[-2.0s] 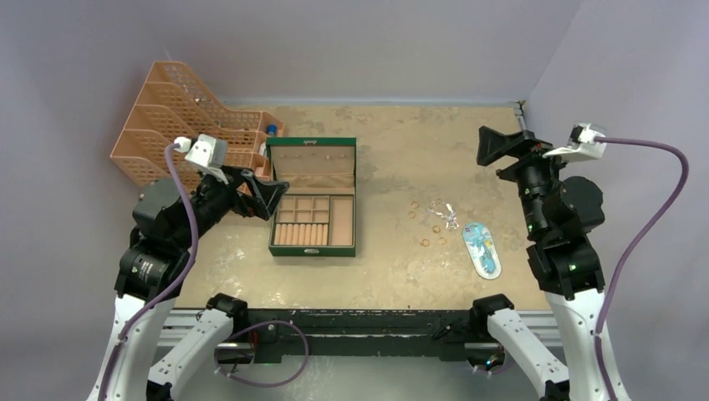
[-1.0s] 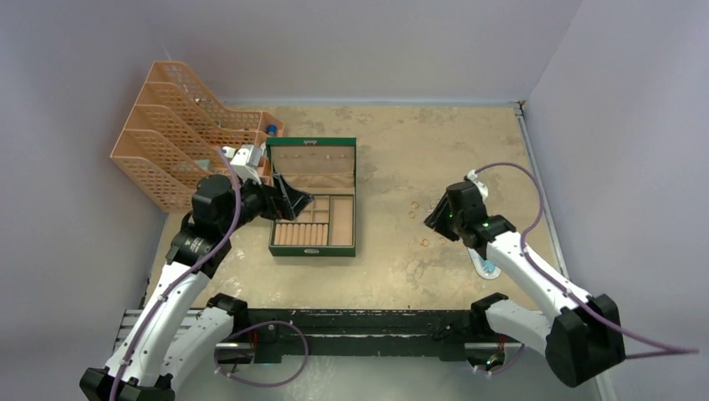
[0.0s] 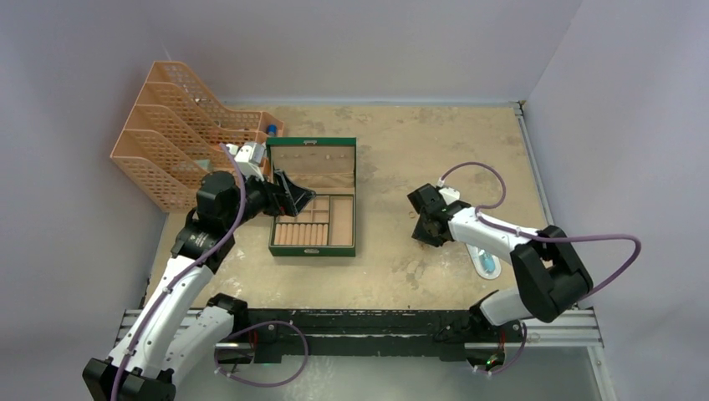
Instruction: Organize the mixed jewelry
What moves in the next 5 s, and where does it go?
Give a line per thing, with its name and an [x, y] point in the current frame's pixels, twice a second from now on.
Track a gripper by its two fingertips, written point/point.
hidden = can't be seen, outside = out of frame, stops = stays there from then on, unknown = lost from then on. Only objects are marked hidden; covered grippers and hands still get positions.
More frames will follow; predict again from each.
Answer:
robot's left gripper: [289, 188]/[314, 192] [289, 188]/[314, 192] [289, 189]/[314, 193] [289, 190]/[314, 193] [290, 190]/[315, 194] [289, 192]/[314, 194] [288, 193]/[313, 195] [288, 194]/[313, 196] [288, 195]/[313, 196] [288, 196]/[313, 196] [298, 200]/[322, 198]
robot's right gripper: [419, 237]/[426, 240] [426, 238]/[429, 240] [426, 244]/[430, 246] [422, 239]/[422, 239] [416, 229]/[421, 230] [415, 232]/[421, 234] [415, 237]/[421, 240] [413, 239]/[418, 240] [408, 243]/[413, 244] [413, 242]/[413, 242] [390, 215]/[390, 215]

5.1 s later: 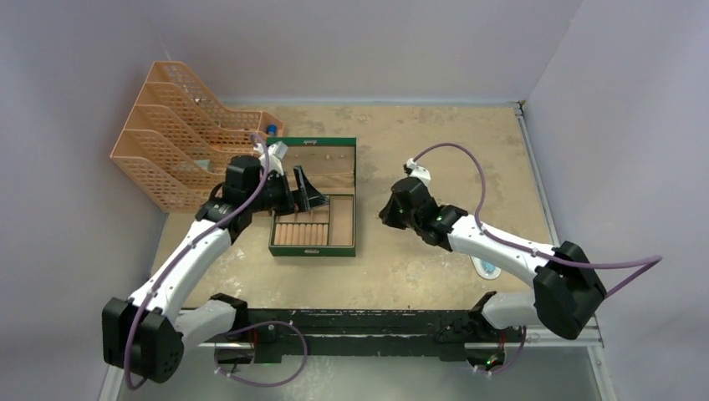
gold ring: hidden [345, 225] [340, 224] [339, 221] [338, 217] [346, 213] stops
robot's left gripper: [307, 204]/[328, 200] [333, 217]/[340, 213] [339, 220]/[342, 218] [338, 222]/[339, 222] [338, 219]/[339, 219] [345, 211]/[346, 211] stops
robot's right gripper: [381, 214]/[381, 214] [348, 221]/[348, 221] [344, 223]/[344, 223] [344, 223]/[344, 223] [341, 222]/[349, 224] [354, 217]/[363, 222] [357, 211]/[359, 214] [352, 212]/[353, 214] stops

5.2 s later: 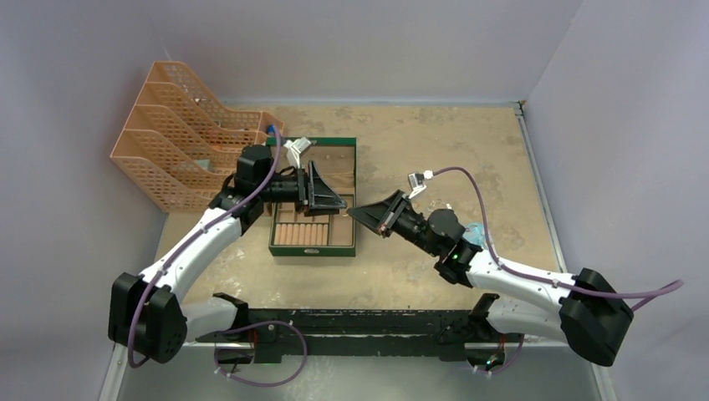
gold ring: [345, 210] hidden hidden hidden hidden hidden hidden hidden hidden [323, 233] [323, 233]
robot's left gripper: [340, 209]/[346, 203] [285, 206]/[305, 201] [259, 202]/[282, 196] [257, 203]/[281, 196] [258, 203]/[281, 197] [257, 203]/[281, 197] [257, 203]/[281, 197] [258, 202]/[281, 197] [258, 202]/[281, 197] [260, 203]/[283, 197] [286, 203]/[307, 203]
robot's right gripper: [348, 210]/[348, 210] [321, 207]/[321, 207] [321, 231]/[322, 231] [325, 229]/[326, 229] [325, 231]/[325, 231] [324, 231]/[324, 231] [322, 230]/[326, 231] [324, 231]/[324, 231] [322, 230]/[326, 231] [334, 206]/[345, 210] [420, 215]/[428, 220]

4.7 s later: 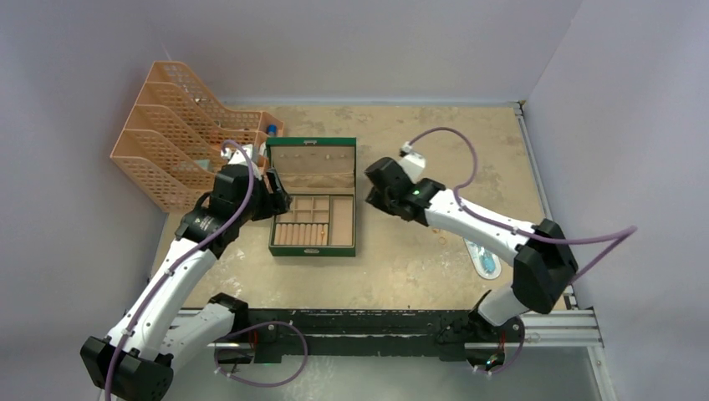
gold ring: [436, 229] hidden hidden hidden hidden [402, 236] [399, 238] hidden [346, 224] [335, 220] [334, 220]
robot's left gripper: [267, 203]/[290, 198] [290, 204]/[311, 204] [290, 204]/[311, 204] [289, 204]/[310, 204] [290, 204]/[310, 204] [290, 204]/[310, 204] [290, 205]/[311, 205] [291, 205]/[311, 204] [318, 218]/[332, 213] [331, 219]/[336, 215] [334, 219]/[334, 218]
robot's right gripper: [370, 196]/[380, 201] [429, 223]/[435, 227] [437, 227]/[442, 231] [438, 228]/[442, 230] [427, 227]/[429, 228] [399, 233]/[402, 233] [401, 236]/[404, 236] [394, 232]/[394, 232] [347, 218]/[347, 218] [337, 215]/[337, 215] [337, 216]/[337, 216]

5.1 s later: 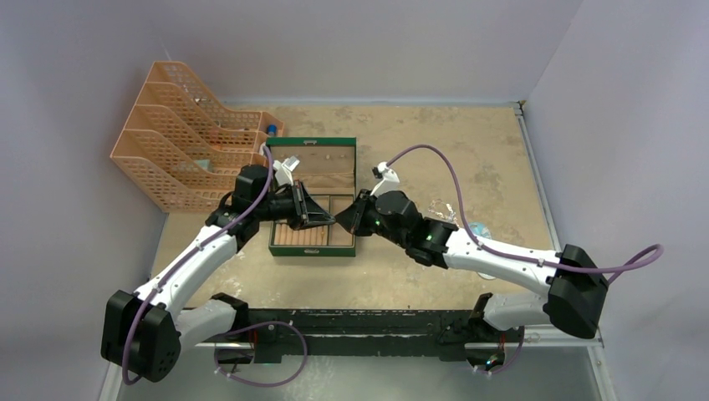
gold ring: [323, 233] [323, 233] [323, 233] [323, 233] [323, 233] [323, 233] [323, 233] [323, 233] [323, 233] [341, 227] hidden
gold ring: [333, 220] [337, 219] [340, 210] [339, 208] [339, 208] [339, 207] [340, 207] [345, 213] [344, 214] [329, 209] hidden
robot's left gripper: [334, 219]/[334, 219] [335, 220]/[336, 219] [339, 208]/[339, 208] [339, 208]/[339, 208] [339, 208]/[339, 208] [338, 208]/[338, 208] [332, 212]/[337, 206] [278, 227]/[303, 213] [267, 237]/[294, 223] [293, 243]/[313, 233] [275, 220]/[299, 209]
robot's right gripper: [336, 217]/[338, 217] [348, 213]/[358, 215] [344, 214]/[345, 217] [341, 210]/[341, 213] [340, 207]/[340, 209] [341, 206]/[341, 207] [342, 206]/[342, 206] [349, 214]/[350, 214] [348, 214]/[349, 214] [332, 207]/[333, 207] [336, 222]/[337, 222]

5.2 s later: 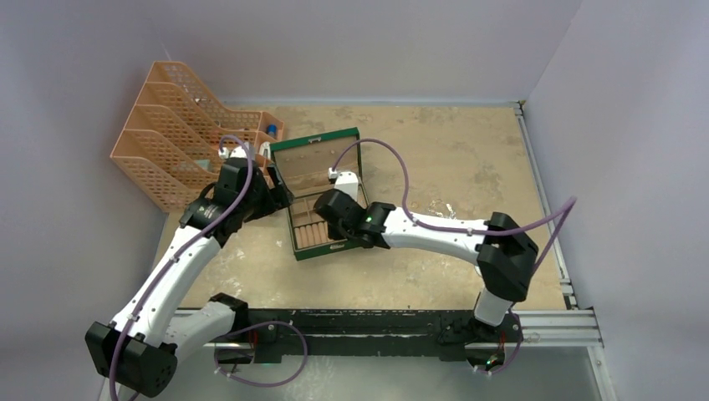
robot's left gripper: [266, 206]/[292, 196] [251, 205]/[279, 195] [251, 207]/[279, 197] [251, 207]/[280, 197] [252, 207]/[280, 198] [253, 207]/[282, 198] [261, 207]/[289, 199] [272, 206]/[298, 200] stops
robot's right gripper: [333, 225]/[334, 225] [338, 227]/[339, 227] [336, 228]/[338, 228] [337, 229]/[338, 229] [335, 228]/[340, 228] [333, 213]/[342, 213] [380, 199]/[389, 201] [427, 222]/[433, 225] [440, 236]/[444, 239] [446, 238]/[449, 241] [448, 238]/[448, 238]

